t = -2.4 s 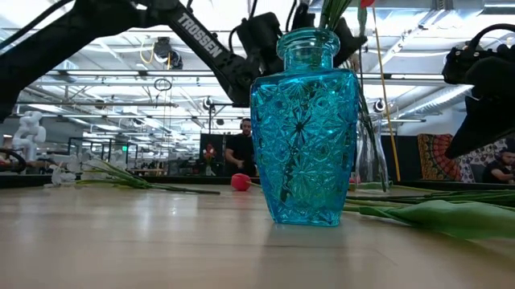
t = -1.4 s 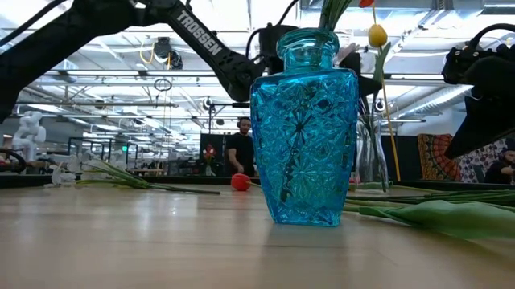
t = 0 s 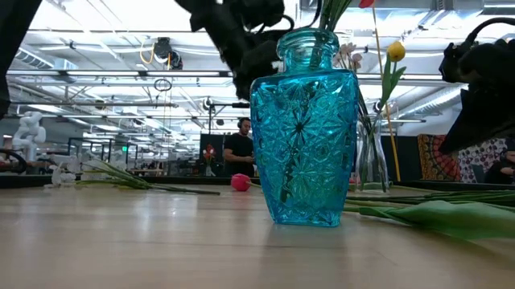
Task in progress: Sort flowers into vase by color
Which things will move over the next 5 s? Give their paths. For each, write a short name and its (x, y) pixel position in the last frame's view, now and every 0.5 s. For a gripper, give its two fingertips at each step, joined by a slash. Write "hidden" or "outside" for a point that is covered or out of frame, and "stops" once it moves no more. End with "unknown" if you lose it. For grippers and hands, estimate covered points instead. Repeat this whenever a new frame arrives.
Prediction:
pink flower with green stem: (414, 189) (414, 189) (414, 189) (414, 189) (414, 189) (414, 189) (414, 189) (422, 171) (426, 133) (415, 78) (398, 31)
robot's left gripper: (278, 120)/(281, 118) (234, 107)/(236, 103) (188, 117)/(190, 112) (184, 119)/(186, 113) (186, 115)/(187, 109) stops
robot's right gripper: (441, 151)/(441, 151) (441, 152)/(441, 152) (434, 145)/(434, 145) (450, 155)/(450, 155) (457, 187)/(462, 187) (442, 193)/(449, 193) (451, 205)/(454, 204) (455, 176)/(455, 176) (449, 148)/(449, 148) (437, 72)/(437, 72) (407, 39)/(407, 39)

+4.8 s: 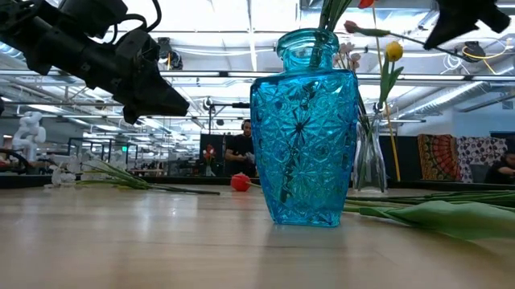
pink flower with green stem: (404, 40) (388, 17) (358, 2) (317, 2) (289, 1) (271, 0) (270, 0) (270, 0) (268, 1) (267, 1) (257, 2)
robot's left gripper: (187, 113)/(189, 106) (187, 113)/(189, 106) (205, 67)/(205, 58) (232, 22)/(230, 10) (280, 4)/outside (280, 4)/outside (280, 13)/(281, 4) (280, 20)/(281, 11) (280, 15)/(281, 6) (280, 4)/(280, 2) (280, 15)/(280, 15)
robot's right gripper: (424, 48)/(424, 48) (388, 12)/(388, 12) (360, 25)/(360, 25) (309, 12)/(309, 12) (295, 28)/(295, 28) (291, 32)/(291, 32) (286, 33)/(286, 33) (289, 31)/(289, 31) (289, 34)/(289, 34) (291, 38)/(291, 38) (293, 28)/(294, 33)

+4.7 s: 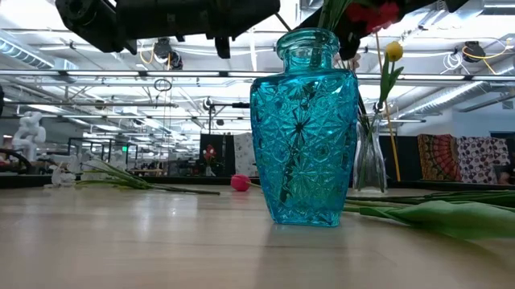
blue glass vase: (304, 130) (304, 130) (304, 130) (304, 130) (330, 128) (332, 130) (327, 131) stops
pink flower with green stem: (266, 1) (251, 2) (266, 2) (288, 1) (306, 5) (306, 18) (304, 30) (309, 28) (309, 39) (314, 54) (317, 69)
bunch of red flowers: (317, 64) (317, 64) (317, 64) (317, 64) (334, 62) (334, 64) (329, 65) stops
robot's left gripper: (280, 4)/(280, 3) (275, 22)/(275, 21) outside outside outside outside outside outside outside (313, 2)/outside (259, 81)/(259, 74)
robot's right gripper: (291, 38)/(291, 38) (312, 19)/(312, 27) (383, 83)/(384, 89) (389, 94)/(391, 98) (388, 94)/(390, 98) (388, 94)/(390, 98) (387, 94)/(390, 98) (386, 93)/(389, 97) (386, 102)/(389, 105) (387, 102)/(390, 104) (390, 104)/(393, 107)

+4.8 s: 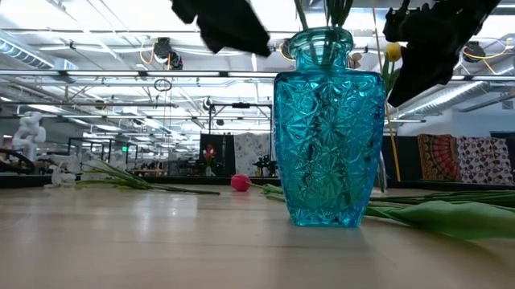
robot's left gripper: (269, 55)/(268, 42) (229, 121)/(228, 118) (184, 139)/(188, 135) (169, 155)/(176, 152) (169, 156)/(176, 152) (169, 156)/(176, 152) (169, 156)/(176, 152) (172, 153)/(179, 149) (179, 145)/(185, 141) (211, 140)/(212, 140) (249, 137)/(247, 140)
robot's right gripper: (390, 104)/(393, 106) (399, 109)/(401, 111) (398, 109)/(401, 111) (397, 108)/(400, 111) (400, 110)/(403, 112) (425, 112)/(426, 115) (415, 96)/(410, 104) (420, 124)/(416, 132) (420, 124)/(416, 132) (420, 125)/(416, 132) (415, 123)/(413, 132)

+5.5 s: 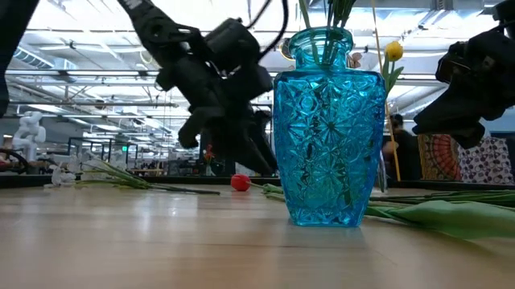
yellow tulip with broad leaves: (418, 214) (413, 207) (367, 200) (260, 193) (208, 194) (201, 196) (204, 195) (211, 195) (209, 166) (234, 100) (291, 43)
robot's left gripper: (277, 171)/(268, 175) (276, 201)/(268, 204) (231, 205)/(230, 205) (114, 178)/(114, 178) (41, 172)/(35, 171) (154, 180)/(149, 180) (218, 180)/(218, 178) (218, 200)/(218, 200) (190, 182)/(190, 182) (230, 93)/(230, 93) (301, 28)/(301, 28)
robot's right gripper: (415, 122)/(413, 131) (415, 123)/(413, 131) (415, 123)/(413, 132) (417, 129)/(416, 137) (418, 129)/(416, 137) (418, 130)/(416, 138) (419, 131)/(417, 139) (419, 135)/(417, 143) stops

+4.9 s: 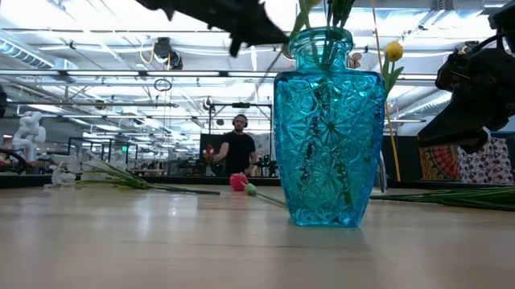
yellow tulip with broad leaves: (284, 49) (321, 20) (336, 37) (350, 54) (359, 69) (370, 79) (379, 87) stops
robot's left gripper: (291, 39)/(291, 39) outside (355, 21)/(355, 21) (361, 46)/(362, 45) (361, 64)/(365, 61) (358, 96)/(364, 92) (331, 79)/(336, 74) (256, 89)/(259, 83) (189, 127)/(189, 122) (172, 142)/(172, 138) (173, 142)/(173, 138)
robot's right gripper: (419, 137)/(417, 144) (419, 137)/(417, 144) (419, 139)/(417, 145) (420, 139)/(417, 145) (420, 139)/(418, 145) (420, 139)/(418, 145) (421, 143)/(419, 149) (423, 149)/(423, 156) (407, 122)/(408, 131) (390, 117)/(390, 117) (427, 142)/(427, 142)

